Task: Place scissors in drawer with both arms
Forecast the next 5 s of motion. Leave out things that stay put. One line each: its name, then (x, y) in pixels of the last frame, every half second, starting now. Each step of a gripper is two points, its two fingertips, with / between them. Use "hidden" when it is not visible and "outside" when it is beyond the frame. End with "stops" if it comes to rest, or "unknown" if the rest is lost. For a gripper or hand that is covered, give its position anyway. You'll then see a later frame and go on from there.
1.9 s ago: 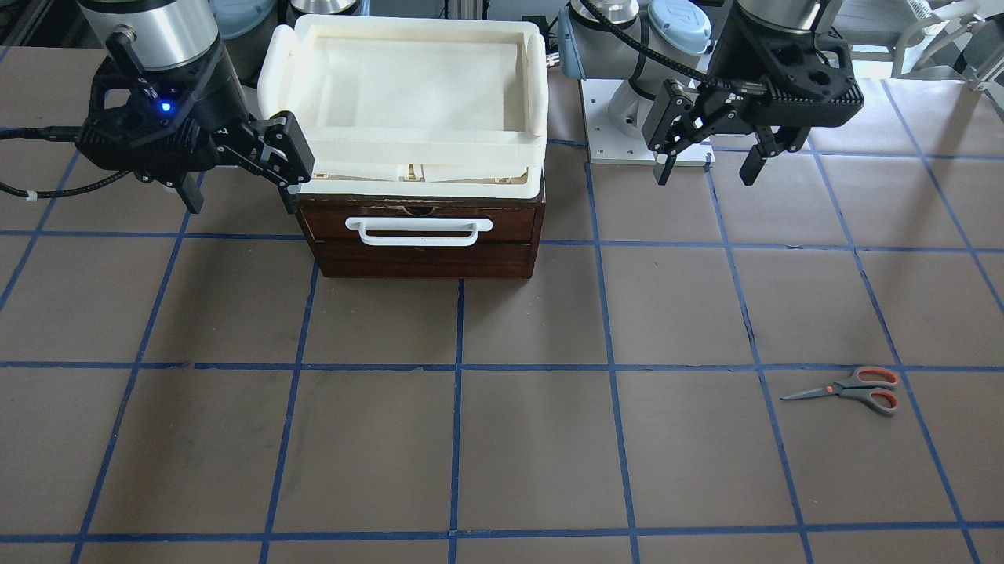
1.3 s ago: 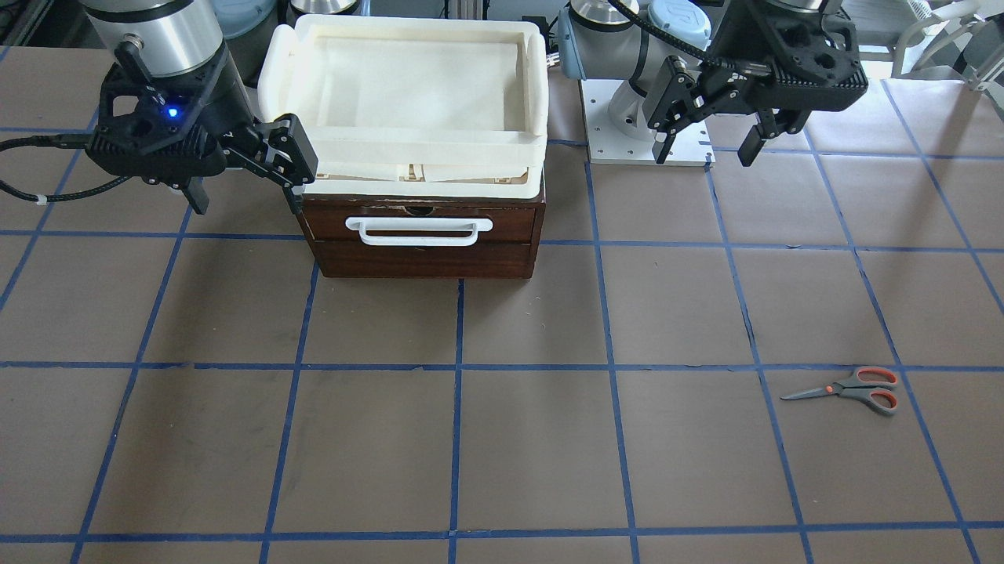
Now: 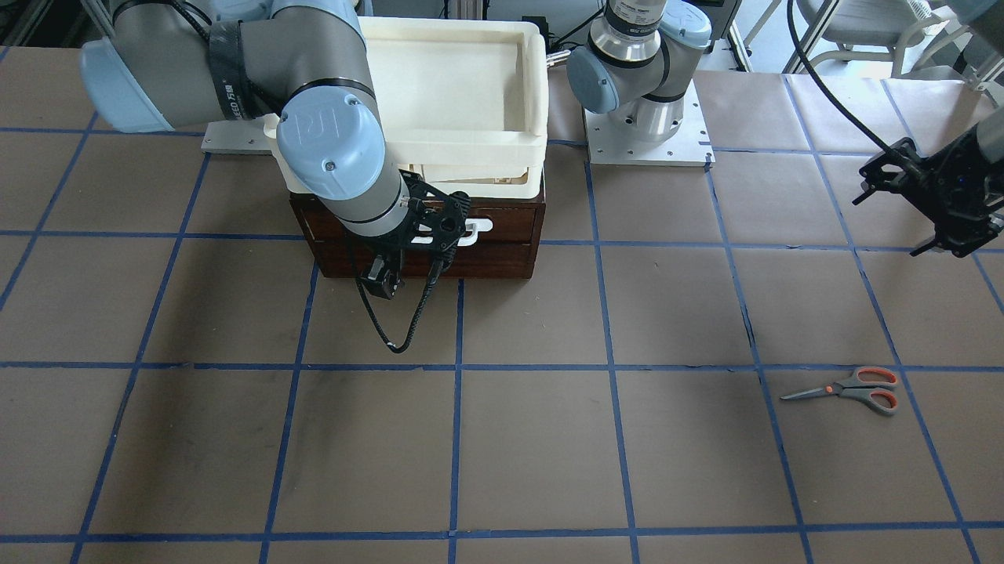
wooden drawer with white handle: (420, 188) (420, 188) (420, 188) (420, 190) (420, 200) (419, 210) (419, 220) (417, 237) (415, 254) (414, 266) (414, 271)
robot's left gripper: (909, 251)/(856, 205) (905, 302)/(874, 248) (901, 364)/(874, 310) (889, 396)/(865, 342) (876, 417)/(853, 364) (866, 419)/(846, 368) (860, 417)/(841, 366) (857, 417)/(839, 370) (854, 414)/(839, 374) (849, 406)/(840, 382) (849, 404)/(841, 385)
robot's right gripper: (416, 221)/(397, 280) (399, 231)/(394, 291) (410, 230)/(409, 289) (415, 238)/(413, 297) (417, 247)/(416, 303) (420, 271)/(420, 310) (419, 284)/(418, 321) (425, 319)/(424, 359) (414, 344)/(412, 385) (414, 356)/(411, 398) (415, 360)/(413, 402)

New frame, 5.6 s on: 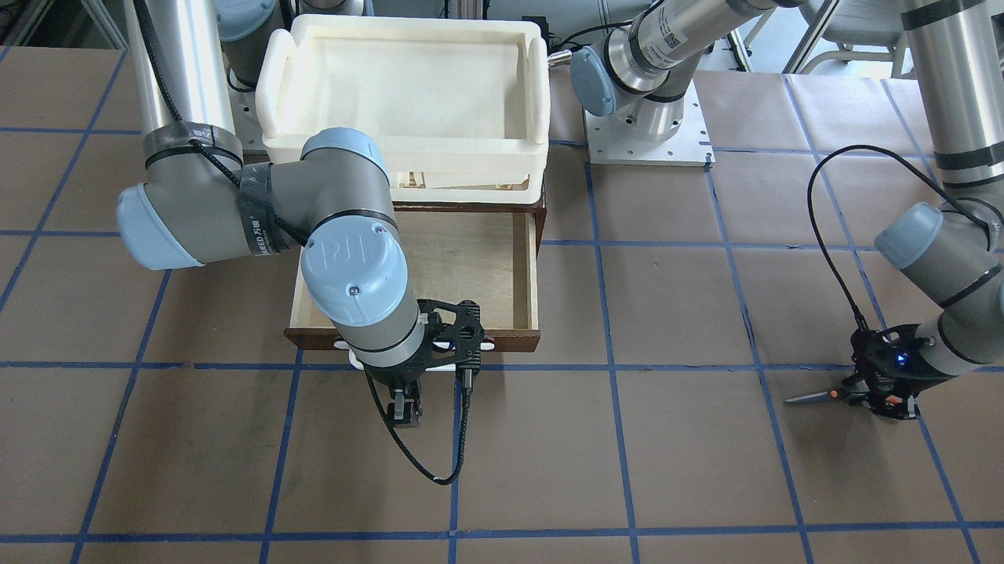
scissors with orange-grey handles: (853, 393) (853, 393) (853, 392) (853, 392) (853, 392) (853, 392) (853, 392) (845, 385) (818, 363) (791, 342) (747, 315)
robot's left gripper: (850, 403)/(844, 385) (856, 397)/(852, 387) (854, 390)/(854, 389) (853, 402)/(845, 379) (855, 411)/(840, 371) (851, 411)/(838, 373) (845, 405)/(838, 383) (849, 403)/(843, 385) (854, 398)/(848, 380) (814, 371)/(810, 351) (748, 326)/(744, 305)
robot's right gripper: (416, 364)/(414, 408) (417, 359)/(413, 424) (417, 361)/(414, 424) (416, 370)/(414, 418) (416, 371)/(413, 416) (397, 338)/(381, 406) (340, 264)/(277, 322) (292, 214)/(201, 235) (304, 208)/(216, 209) (312, 197)/(226, 198) (312, 190)/(226, 191)

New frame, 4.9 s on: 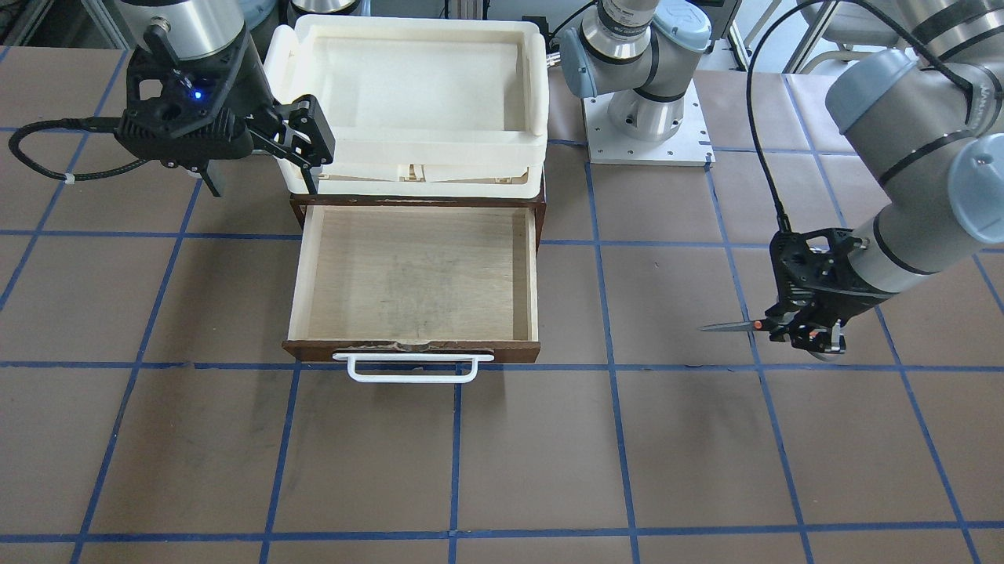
scissors with orange-grey handles: (772, 326) (678, 284) (593, 253) (535, 245) (501, 252) (466, 260) (457, 265) (457, 270) (456, 275) (455, 281) (455, 284)
robot's left gripper: (771, 338)/(767, 318) (674, 295)/(670, 274) (567, 258)/(564, 237) (515, 253)/(512, 233) (473, 264)/(470, 245) (454, 268)/(450, 250) (452, 273)/(449, 255) (451, 279)/(448, 261) (449, 285)/(446, 267) (449, 287)/(446, 267) (452, 297)/(442, 246)

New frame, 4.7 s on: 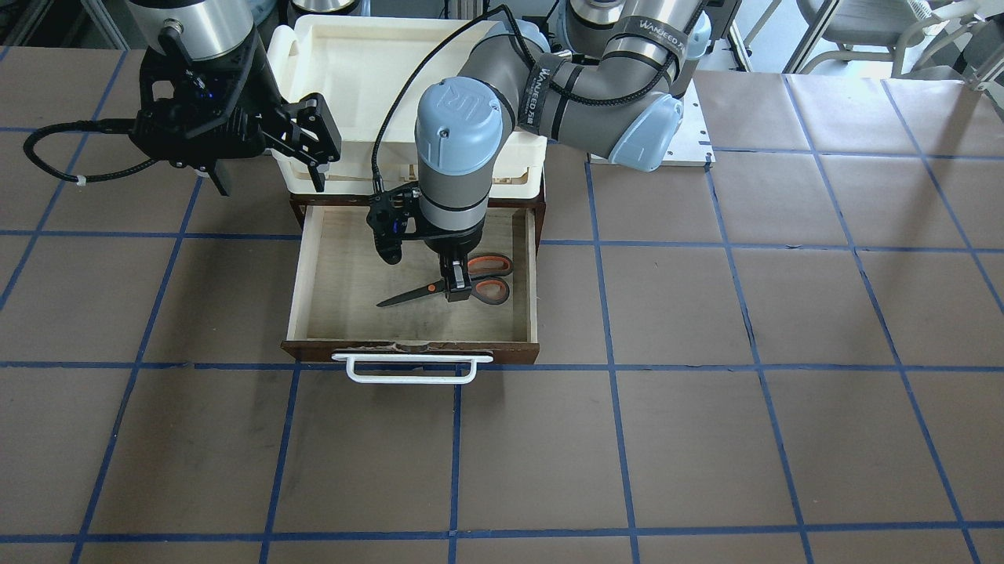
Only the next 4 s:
robot's left gripper: (451, 293)/(444, 257) (454, 293)/(443, 239) (521, 268)/(493, 211) (640, 243)/(578, 196) (721, 202)/(643, 181) (716, 181)/(641, 179) stops

